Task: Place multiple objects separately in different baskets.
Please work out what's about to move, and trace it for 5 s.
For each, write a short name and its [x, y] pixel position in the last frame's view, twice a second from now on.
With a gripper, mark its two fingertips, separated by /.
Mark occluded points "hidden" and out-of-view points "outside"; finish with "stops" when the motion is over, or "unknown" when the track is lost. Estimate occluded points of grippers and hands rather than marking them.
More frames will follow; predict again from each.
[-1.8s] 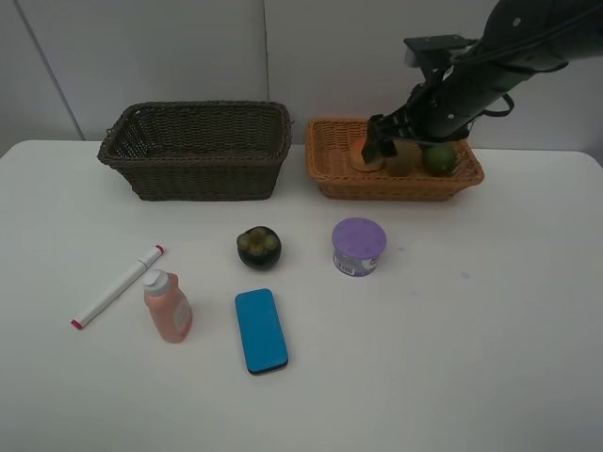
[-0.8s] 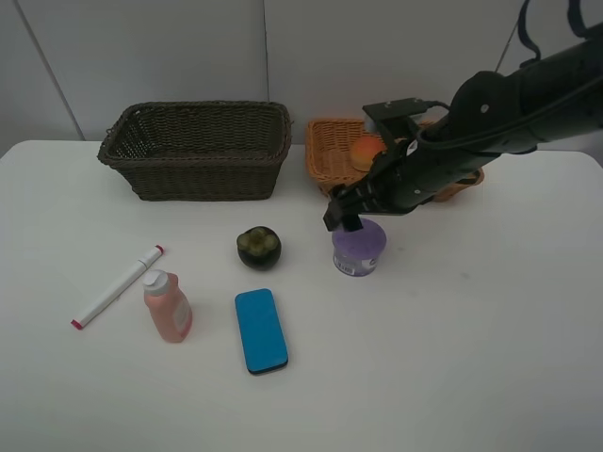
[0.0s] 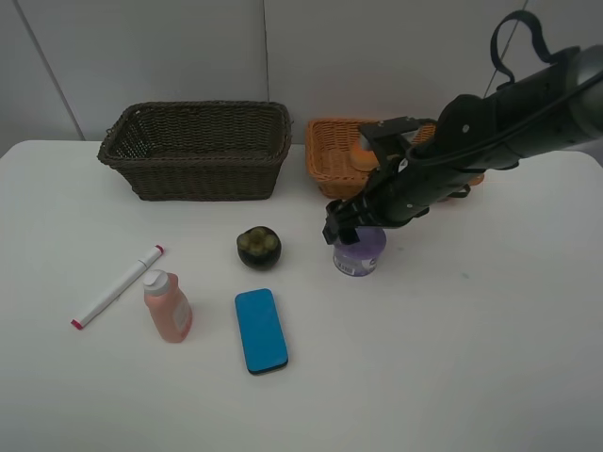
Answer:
purple cylindrical roll: [359, 247] [359, 247] [359, 247] [359, 247] [359, 247] [359, 247] [359, 229] [347, 192] [306, 156] [266, 120] [253, 117]
right gripper: [327, 244]/[339, 218] [328, 253]/[339, 226] [328, 260]/[340, 232] [329, 266]/[340, 237] [332, 264]/[343, 239] [334, 264]/[344, 239] [333, 246]/[344, 221] [320, 210]/[331, 183] [280, 172]/[289, 148] [240, 134]/[246, 113] [226, 130]/[234, 111]

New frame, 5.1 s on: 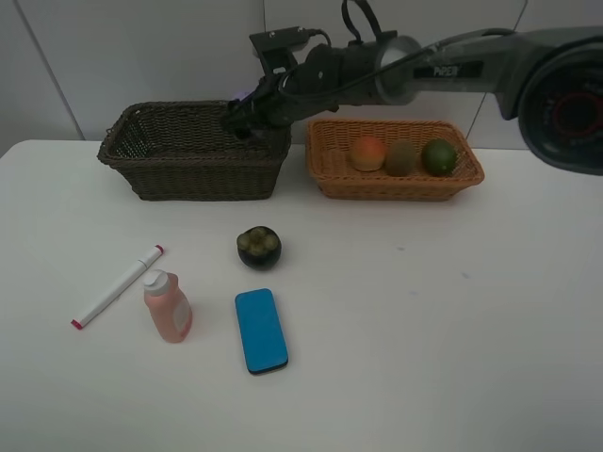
purple cylindrical roll: [252, 117] [249, 121] [247, 125] [227, 138] [223, 143] [223, 152] stops
right gripper: [224, 130]/[233, 111] [224, 134]/[234, 115] [224, 138]/[233, 118] [224, 137]/[230, 113] [224, 137]/[228, 112] [224, 136]/[228, 112] [224, 125]/[225, 100] [247, 120]/[243, 93] [302, 156]/[298, 122] [367, 187]/[361, 158] [433, 218]/[425, 196]

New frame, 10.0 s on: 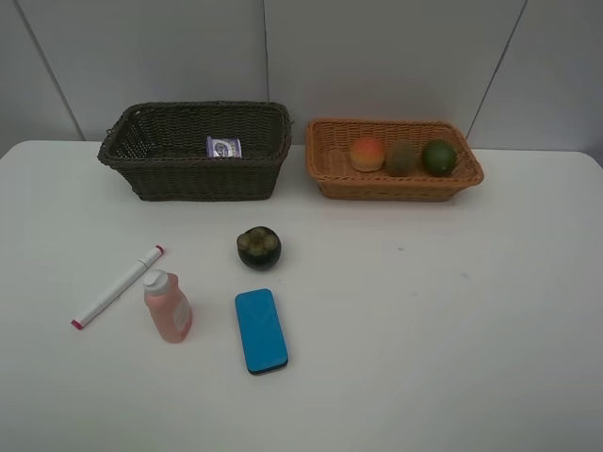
left gripper: outside outside outside [120, 149]/[129, 128] [231, 164]/[235, 141] [275, 197]/[266, 173] [278, 230]/[263, 206] [274, 249]/[260, 223] [271, 267]/[258, 239] stops

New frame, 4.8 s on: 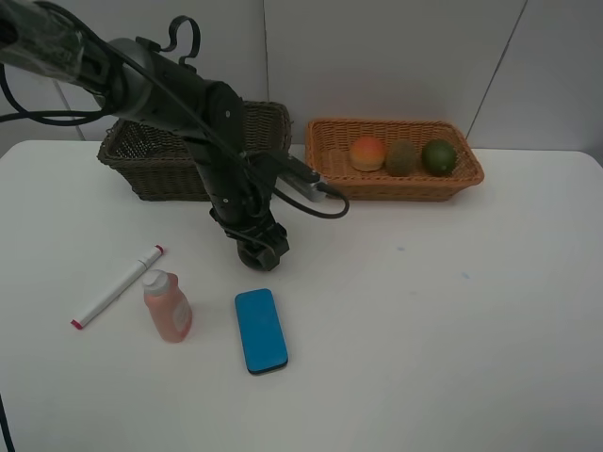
dark mangosteen: [259, 248] [259, 248] [264, 229] [284, 169] [315, 141] [347, 121] [347, 132] [348, 142] [348, 155] [349, 161] [349, 161]
left gripper: [269, 270]/[256, 243] [269, 270]/[256, 243] [275, 250]/[263, 225] [297, 192]/[283, 168] [330, 159]/[316, 137] [364, 135]/[351, 115] [361, 145]/[351, 124] [359, 155]/[351, 133] [359, 160]/[356, 135] [363, 159]/[361, 131] [358, 165]/[354, 136]

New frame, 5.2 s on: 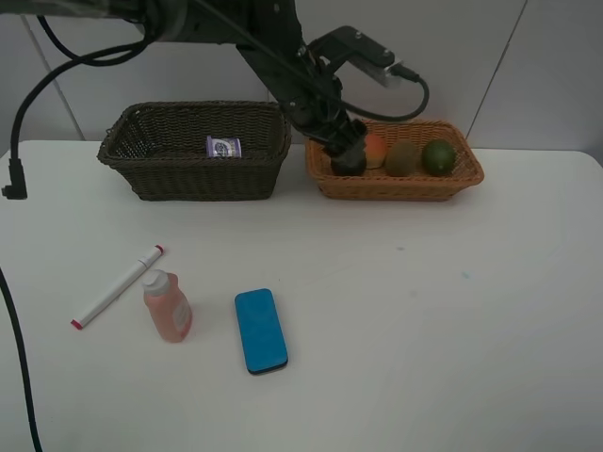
left gripper: [353, 170]/[347, 141] [331, 179]/[309, 152] [298, 191]/[251, 160] [238, 223]/[176, 193] [207, 287]/[143, 259] [199, 307]/[137, 281] [197, 316]/[136, 291] [199, 315]/[138, 290] [202, 315]/[140, 291] [195, 309]/[150, 289] [189, 305]/[156, 287]

